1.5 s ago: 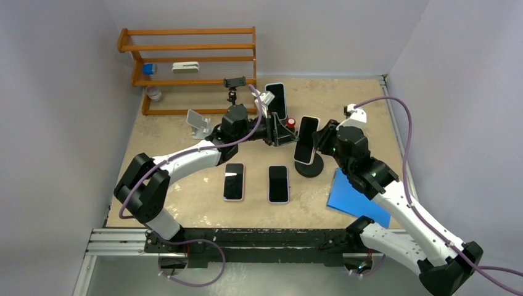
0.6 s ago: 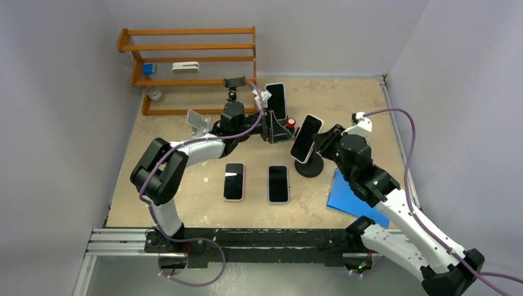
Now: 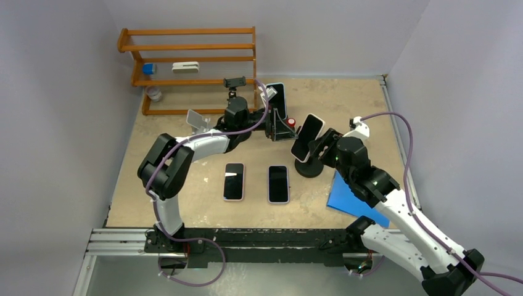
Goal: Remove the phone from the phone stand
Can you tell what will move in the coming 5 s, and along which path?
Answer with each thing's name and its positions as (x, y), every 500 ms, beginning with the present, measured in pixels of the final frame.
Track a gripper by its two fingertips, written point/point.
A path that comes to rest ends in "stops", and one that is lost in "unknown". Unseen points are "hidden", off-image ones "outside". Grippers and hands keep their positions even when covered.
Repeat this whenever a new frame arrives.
robot's left gripper: (295, 131)/(298, 136) (288, 133)/(292, 138) (289, 139)/(290, 144) (290, 142)/(290, 146) (297, 145)/(296, 149) (302, 151)/(301, 153) (301, 155)/(301, 155) (300, 153)/(301, 154) (299, 154)/(301, 154) (295, 150)/(298, 150) (296, 149)/(299, 149)
robot's right gripper: (310, 143)/(325, 149) (312, 129)/(332, 135) (316, 119)/(327, 122) (321, 121)/(327, 123) (324, 124)/(327, 125) (324, 124)/(327, 126) (322, 125)/(324, 126) (318, 122)/(321, 123) (314, 120)/(317, 121) (308, 115)/(312, 116) (311, 124)/(324, 128)

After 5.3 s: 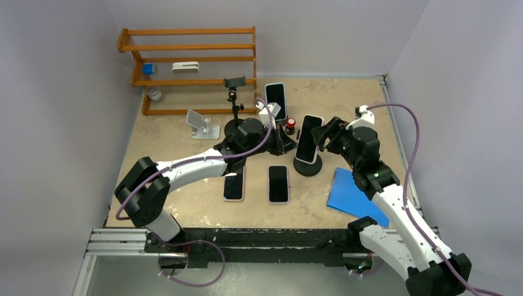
robot's left gripper: (298, 145)/(298, 145) (291, 138)/(299, 140) (284, 117)/(292, 126) (298, 122)/(297, 132) (304, 124)/(301, 131) (308, 129)/(307, 130) (309, 130)/(309, 130) (308, 127)/(308, 127) stops
robot's right gripper: (314, 129)/(329, 135) (320, 126)/(338, 131) (316, 134)/(333, 136) (315, 140)/(331, 140) (314, 140)/(330, 140) (314, 141)/(329, 141) (316, 136)/(333, 138) (323, 128)/(340, 134) (325, 120)/(344, 125) (317, 118)/(340, 125) (304, 130)/(328, 131)

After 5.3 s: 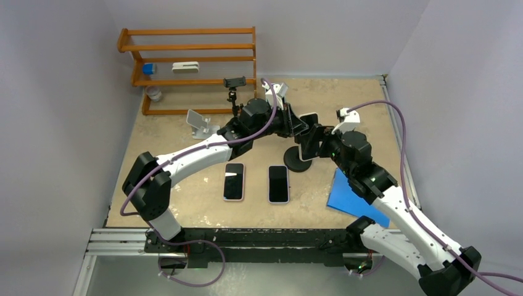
robot's left gripper: (304, 125)/(307, 125) (292, 118)/(307, 122) (253, 117)/(272, 121) (255, 132)/(273, 140) (275, 143)/(286, 156) (284, 147)/(294, 158) (295, 137)/(302, 145) (300, 141)/(301, 143) (294, 142)/(295, 144) stops
robot's right gripper: (300, 136)/(324, 136) (304, 130)/(328, 129) (298, 121)/(323, 119) (292, 124)/(318, 121) (292, 125)/(317, 121) (293, 124)/(315, 121) (293, 124)/(315, 121) (293, 124)/(315, 121) (291, 124)/(313, 123) stops

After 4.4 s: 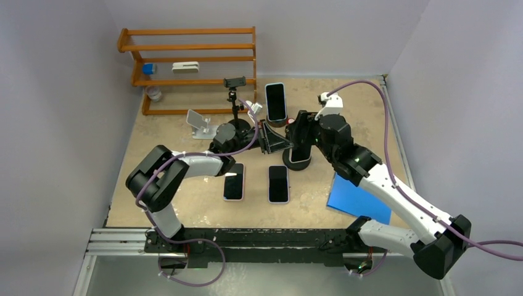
robot's left gripper: (292, 142)/(293, 143) (292, 144)/(293, 145) (288, 142)/(289, 144) (291, 140)/(291, 142) (294, 141)/(294, 141) (294, 139)/(294, 140) (294, 140)/(294, 143) (297, 143)/(298, 147) (298, 145)/(298, 146) (300, 145)/(300, 145) (301, 136)/(301, 137)
robot's right gripper: (292, 125)/(313, 125) (294, 127)/(314, 127) (296, 128)/(316, 128) (295, 130)/(314, 129) (296, 130)/(316, 130) (298, 132)/(318, 131) (296, 133)/(316, 131) (295, 132)/(315, 131) (298, 133)/(318, 132) (300, 136)/(319, 133) (294, 140)/(311, 135)

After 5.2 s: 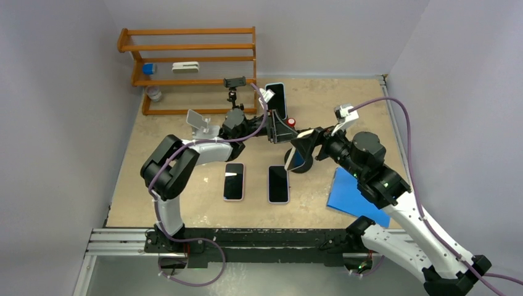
phone in cream-white case: (298, 150) (301, 143) (304, 136) (305, 135) (304, 138) (305, 140) (306, 141) (291, 138) (279, 139) (274, 138) (260, 142)
black round-base phone stand: (300, 150) (284, 149) (268, 148) (267, 146) (277, 142) (281, 140) stops
robot's left gripper: (301, 134)/(302, 136) (292, 131)/(297, 135) (279, 127)/(288, 131) (280, 127)/(287, 131) (281, 123)/(289, 128) (274, 128)/(284, 135) (267, 125)/(277, 138) (265, 132)/(271, 155) (277, 138)/(285, 155) (278, 141)/(279, 143) (262, 145)/(263, 146)
robot's right gripper: (293, 138)/(311, 132) (300, 124)/(318, 117) (298, 120)/(316, 112) (298, 124)/(316, 116) (298, 127)/(316, 120) (297, 131)/(315, 125) (299, 130)/(318, 125) (288, 125)/(305, 121) (269, 123)/(288, 122) (264, 123)/(283, 122) (263, 120)/(285, 118)

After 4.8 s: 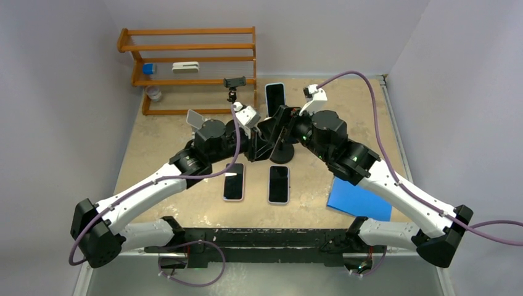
phone in cream-white case: (273, 138) (236, 150) (215, 164) (215, 172) (221, 174) (220, 177) (217, 179) (211, 183) stops
phone in pink case: (234, 182) (234, 182) (234, 182) (234, 182) (239, 192) (244, 203) stops
robot's left gripper: (273, 141)/(274, 142) (235, 149)/(236, 149) (215, 166)/(217, 166) (220, 179)/(222, 179) (226, 179)/(228, 179) (224, 183)/(226, 182) (219, 185)/(226, 183) (204, 184)/(223, 179) (196, 176)/(215, 170) (204, 144)/(219, 142) (207, 145)/(222, 146)
robot's right gripper: (260, 122)/(282, 121) (275, 125)/(297, 121) (271, 136)/(292, 131) (272, 138)/(292, 132) (274, 139)/(294, 133) (271, 138)/(291, 133) (270, 142)/(290, 136) (270, 144)/(290, 138) (267, 155)/(282, 149) (253, 198)/(256, 196) (251, 206)/(251, 206)

